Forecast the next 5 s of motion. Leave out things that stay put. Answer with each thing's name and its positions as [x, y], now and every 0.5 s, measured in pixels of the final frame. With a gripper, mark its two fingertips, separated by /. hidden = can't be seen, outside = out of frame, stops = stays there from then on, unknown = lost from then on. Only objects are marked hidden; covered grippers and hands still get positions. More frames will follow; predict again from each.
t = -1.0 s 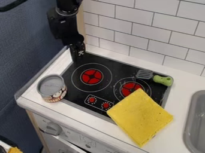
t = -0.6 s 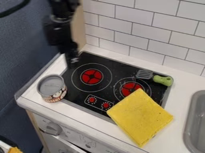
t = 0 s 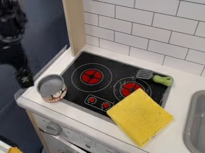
small tin can with grey lid: [52, 88] [52, 88] [52, 88] [52, 88] [52, 88] [52, 88] [52, 88] [54, 88] [64, 83] [83, 77] [107, 70]
black robot gripper: [25, 87]/[28, 87] [19, 94]/[21, 95] [18, 97]/[20, 98] [18, 98]/[20, 99] [19, 99]/[21, 100] [21, 100]/[23, 101] [27, 100]/[29, 101] [37, 99]/[39, 100] [50, 96]/[52, 97] [71, 90]/[73, 91] [96, 83]/[99, 84]

